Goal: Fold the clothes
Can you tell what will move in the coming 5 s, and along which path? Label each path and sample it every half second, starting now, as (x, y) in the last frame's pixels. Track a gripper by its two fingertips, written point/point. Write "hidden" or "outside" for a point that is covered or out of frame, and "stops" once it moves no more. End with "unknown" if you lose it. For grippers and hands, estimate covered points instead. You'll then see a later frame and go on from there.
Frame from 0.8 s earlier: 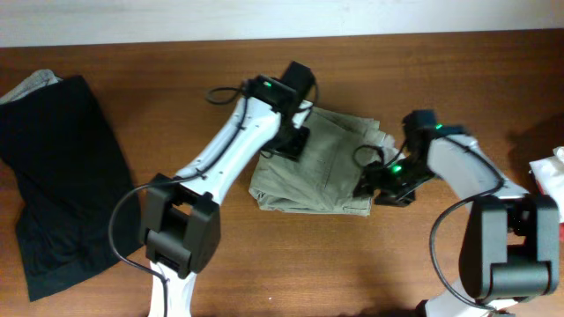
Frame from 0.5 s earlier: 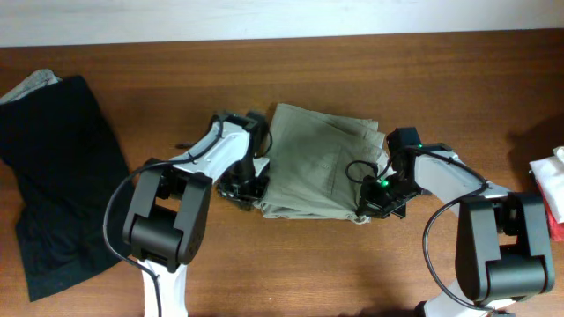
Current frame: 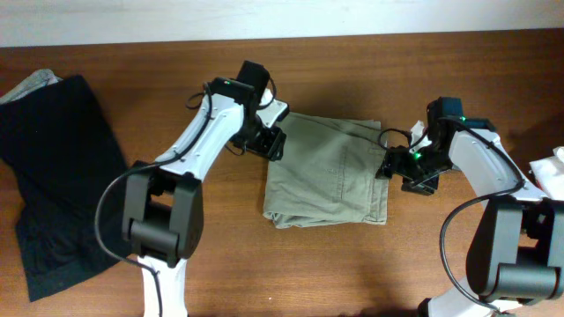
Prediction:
folded olive-green shorts: (326, 171) (318, 169) (310, 167) (309, 160) (311, 151) (310, 154) (330, 156) (389, 116) (519, 86) (555, 108) (555, 137)
robot's left gripper: (260, 146)/(281, 154) (267, 194)/(267, 194) (271, 147)/(282, 152) (271, 167)/(281, 172) (280, 167)/(291, 174) (272, 160)/(282, 165) (298, 158)/(308, 165) (258, 132)/(270, 138) (243, 130)/(256, 135) (264, 136)/(277, 142) (265, 134)/(278, 141)
robot's right gripper: (377, 176)/(401, 187) (373, 193)/(373, 193) (357, 189)/(376, 210) (346, 175)/(356, 191) (334, 161)/(346, 176) (345, 143)/(345, 143) (335, 165)/(343, 179) (360, 118)/(361, 118) outside outside outside

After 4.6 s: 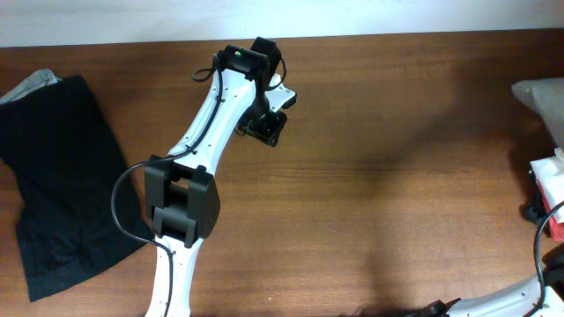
folded olive-green shorts: (557, 114) (555, 142) (553, 170) hidden hidden hidden (552, 181) stops
robot's left gripper: (264, 136)/(277, 143) (264, 135)/(278, 143) (240, 130)/(252, 134) (132, 102)/(185, 107) (139, 114)/(190, 118) (138, 114)/(189, 118) (138, 114)/(190, 118) (137, 72)/(191, 80) (125, 171)/(181, 178) (151, 198)/(200, 203) (151, 198)/(200, 203)
robot's right gripper: outside outside outside (407, 113)/(447, 116) (425, 118)/(482, 122) (420, 176)/(477, 169) (403, 194)/(449, 195) stops

